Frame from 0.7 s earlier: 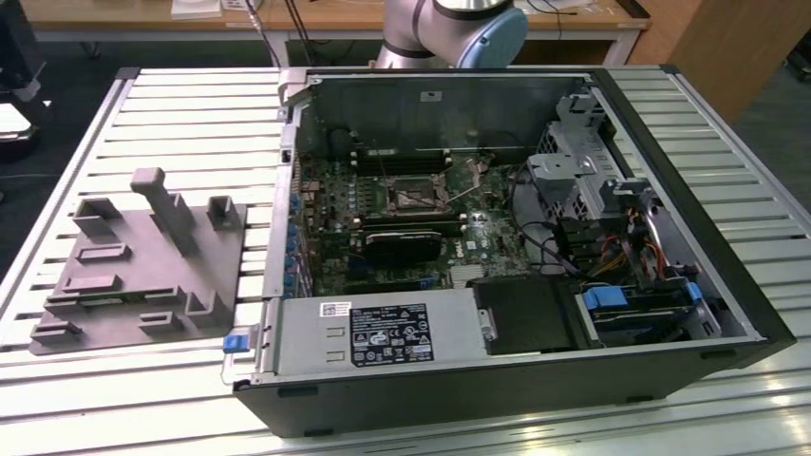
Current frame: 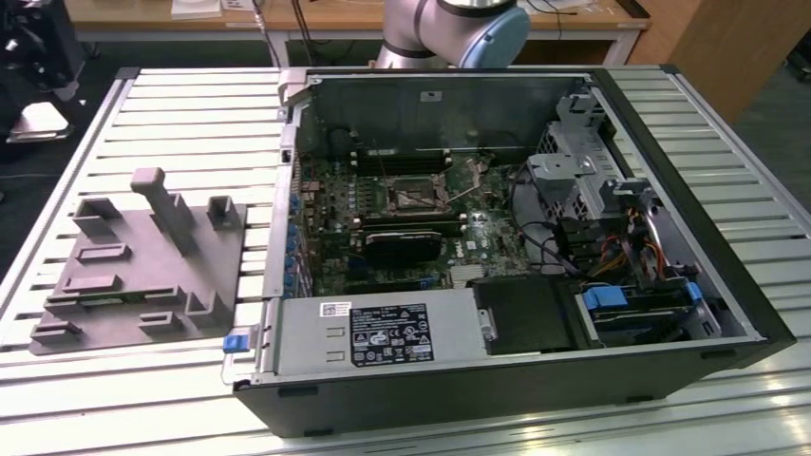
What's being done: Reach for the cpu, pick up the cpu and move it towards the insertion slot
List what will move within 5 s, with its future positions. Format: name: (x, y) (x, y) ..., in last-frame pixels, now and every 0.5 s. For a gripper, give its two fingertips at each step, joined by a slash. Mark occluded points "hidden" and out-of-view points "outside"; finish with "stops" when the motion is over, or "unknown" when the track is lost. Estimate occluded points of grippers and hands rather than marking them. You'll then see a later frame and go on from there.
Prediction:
square silver cpu: (41, 122) (69, 120) (96, 119) (123, 118) (148, 117) (174, 116) (200, 115) (227, 115) (252, 115) (277, 115) (303, 115)
black two-finger gripper: (9, 136)/(73, 127) (39, 135)/(103, 125) (67, 133)/(130, 124) (94, 129)/(156, 123) (120, 127)/(181, 122) (147, 126)/(207, 122) (173, 125)/(233, 121) (198, 124)/(258, 121) (223, 124)/(282, 120) (249, 125)/(306, 120) (275, 125)/(331, 120)

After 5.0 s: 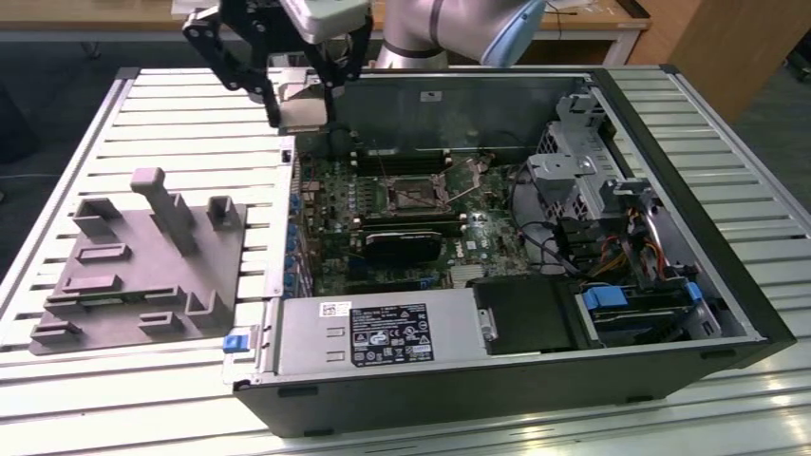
square silver cpu: (303, 115) (327, 115) (351, 116) (375, 117) (393, 116) (411, 116) (429, 115) (435, 111) (439, 106) stops
black two-finger gripper: (275, 125)/(331, 120) (299, 125)/(355, 121) (323, 126)/(379, 122) (347, 128)/(403, 123) (366, 127)/(420, 122) (385, 126)/(438, 122) (404, 124)/(455, 122) (412, 120)/(461, 117) (416, 114)/(464, 112) stops

